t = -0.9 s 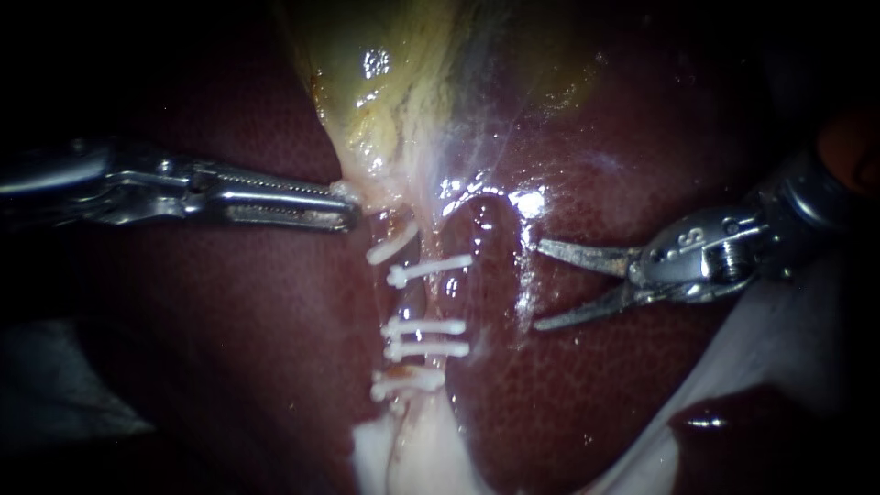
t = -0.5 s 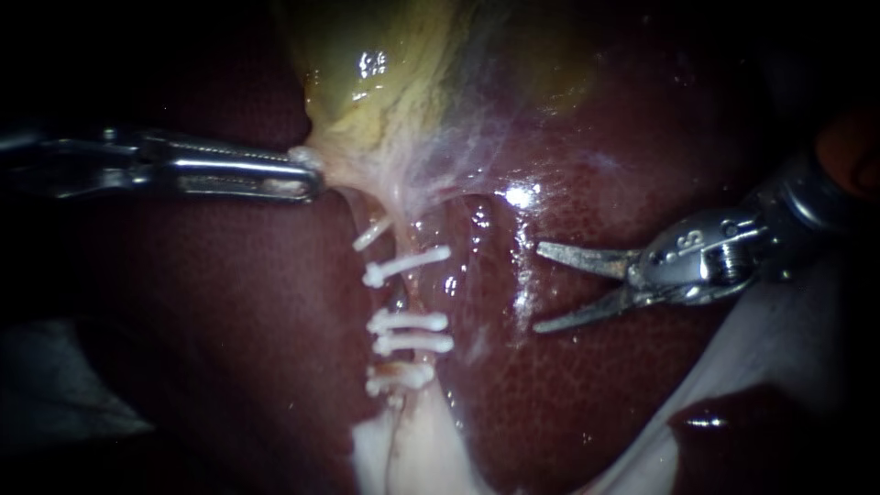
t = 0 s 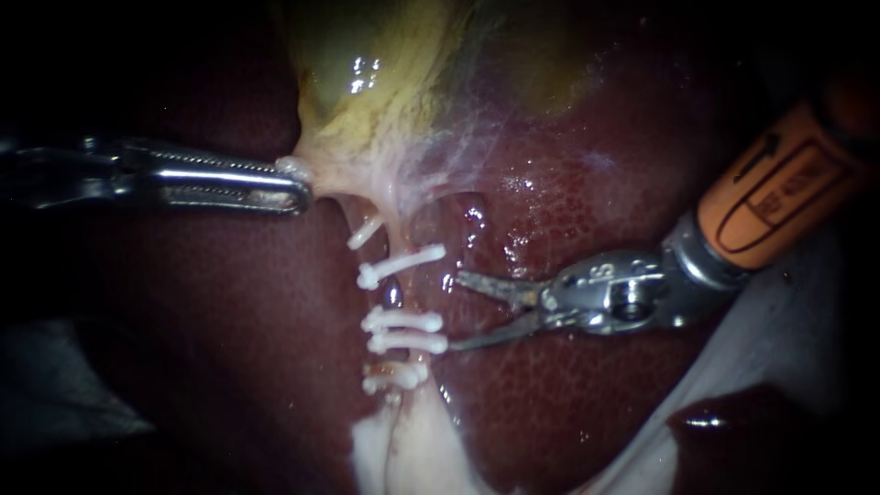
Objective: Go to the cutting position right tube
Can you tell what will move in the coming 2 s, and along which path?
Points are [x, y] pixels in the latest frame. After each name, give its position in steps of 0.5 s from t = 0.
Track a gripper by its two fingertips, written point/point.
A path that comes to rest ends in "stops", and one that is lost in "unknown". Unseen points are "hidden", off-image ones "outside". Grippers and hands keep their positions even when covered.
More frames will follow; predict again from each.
right gripper: [457, 276]/[447, 346] [414, 272]/[408, 334] [374, 275]/[370, 333] [335, 278]/[332, 331] [311, 279]/[309, 330]

